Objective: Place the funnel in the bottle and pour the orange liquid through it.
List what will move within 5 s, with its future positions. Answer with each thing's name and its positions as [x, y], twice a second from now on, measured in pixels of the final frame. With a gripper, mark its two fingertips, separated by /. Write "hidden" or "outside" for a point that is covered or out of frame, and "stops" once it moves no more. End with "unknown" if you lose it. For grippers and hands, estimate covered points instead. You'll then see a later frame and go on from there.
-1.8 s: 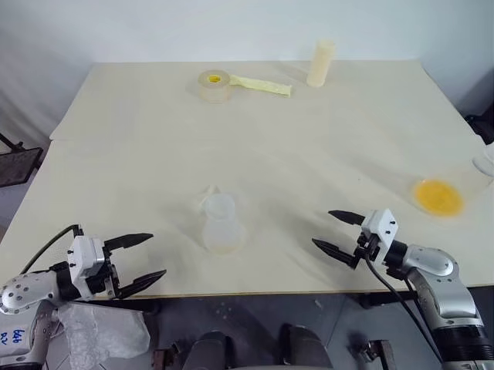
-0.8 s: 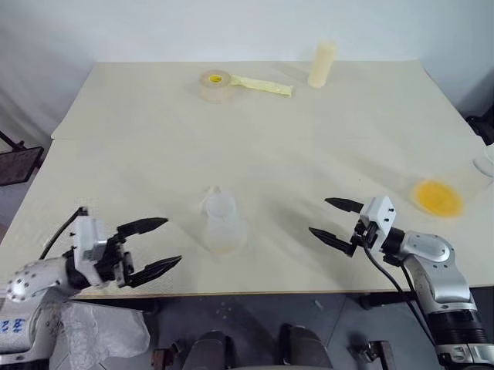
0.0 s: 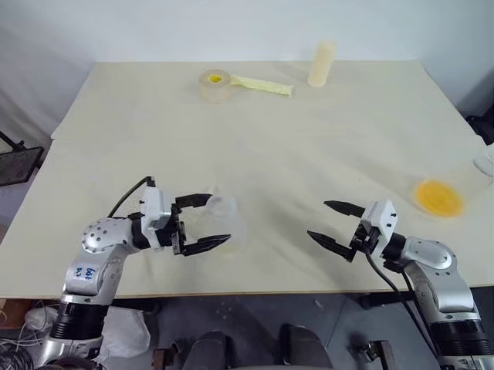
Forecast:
small translucent conical flask: [224, 225] [227, 218] [263, 194] [280, 180] [280, 177] [278, 177] [274, 175] stops
left gripper: [215, 195]/[232, 236] [223, 193]/[234, 218] [265, 170]/[272, 194] [287, 157]/[294, 185] [283, 154]/[294, 188] [274, 153]/[286, 187] [267, 150]/[277, 182] [225, 149]/[239, 178] [160, 178]/[182, 205] [151, 184]/[174, 212] [182, 173]/[200, 202]
right gripper: [323, 202]/[306, 230] [327, 198]/[310, 226] [339, 191]/[323, 222] [347, 189]/[330, 222] [350, 190]/[332, 222] [351, 185]/[333, 217] [349, 182]/[332, 214] [345, 183]/[329, 215] [338, 181]/[324, 213] [319, 196]/[312, 232] [307, 210]/[300, 249]

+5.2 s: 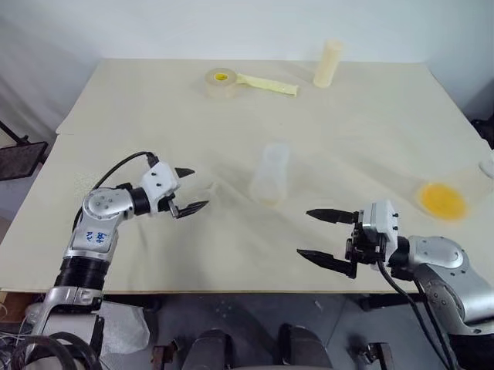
clear plastic funnel: [206, 196] [203, 191] [199, 186] [216, 106] [249, 100] [255, 116] [259, 133] [267, 141] [276, 143] stops
left gripper: [195, 171]/[209, 201] [203, 170]/[210, 189] [208, 173]/[206, 179] [223, 94]/[225, 99] [257, 101]/[260, 103] [263, 119]/[266, 122] [266, 138]/[268, 140] [271, 143]/[273, 145] [286, 136]/[289, 140] [243, 119]/[247, 122] [204, 125]/[216, 159]
right gripper: [306, 212]/[296, 250] [306, 206]/[296, 245] [310, 201]/[299, 241] [321, 180]/[308, 220] [322, 177]/[307, 217] [326, 177]/[310, 214] [328, 177]/[310, 212] [327, 182]/[309, 217] [330, 183]/[310, 218] [349, 174]/[325, 208] [404, 181]/[367, 200]

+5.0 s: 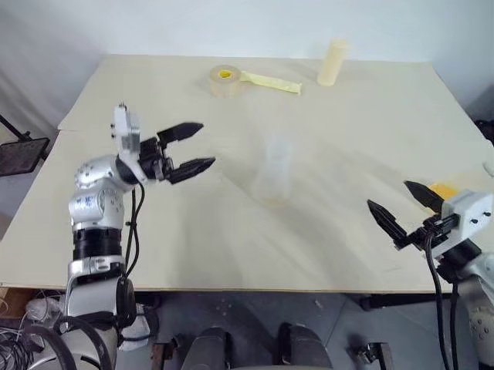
small translucent conical flask: [272, 175] [272, 175] [272, 175] [272, 175] [269, 175] [267, 175] [263, 175] stops
clear plastic funnel: [277, 145] [277, 145] [277, 145] [276, 145] [274, 145] [272, 145] [269, 145] stops
large clear carafe: [464, 187] [464, 187] [464, 186] [464, 185] [463, 183] [464, 178] [413, 145] [323, 116] [325, 98] [325, 79] [326, 79]
left gripper: [204, 125]/[216, 159] [207, 160]/[214, 193] [205, 163]/[213, 198] [200, 166]/[210, 202] [198, 165]/[209, 200] [198, 162]/[209, 198] [199, 154]/[209, 188] [199, 148]/[208, 183] [205, 153]/[211, 187] [207, 148]/[215, 183] [208, 148]/[215, 184]
right gripper: [404, 181]/[367, 200] [473, 204]/[428, 208] [492, 184]/[461, 180] [492, 167]/[467, 162] [492, 160]/[471, 155] [492, 149]/[474, 146] [455, 106]/[411, 112] [320, 76]/[296, 110] [288, 82]/[279, 121] [281, 82]/[281, 120] [279, 91]/[283, 126]

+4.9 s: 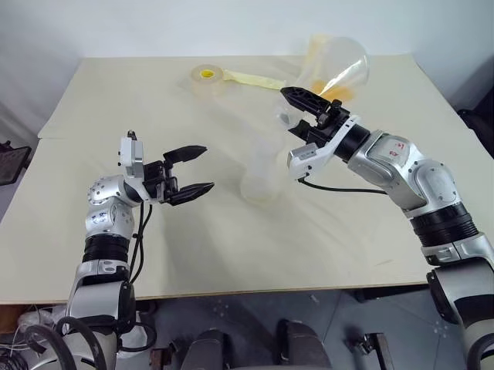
large clear carafe: [326, 79] [323, 77] [320, 74] [318, 70] [318, 70] [317, 61] [326, 78] [334, 95] [357, 124] [369, 157] [368, 157]
left gripper: [208, 148]/[215, 183] [208, 149]/[215, 184] [208, 149]/[215, 185] [208, 150]/[215, 185] [208, 150]/[215, 185] [208, 150]/[215, 185] [208, 149]/[216, 183] [208, 148]/[217, 181] [206, 146]/[215, 178] [204, 144]/[215, 170] [202, 145]/[215, 170]
right gripper: [280, 90]/[283, 126] [276, 93]/[282, 127] [272, 96]/[280, 128] [269, 95]/[279, 126] [269, 99]/[280, 129] [267, 96]/[279, 123] [293, 83]/[290, 114] [319, 70]/[301, 104] [378, 77]/[342, 98] [418, 123]/[373, 124] [424, 82]/[379, 89]

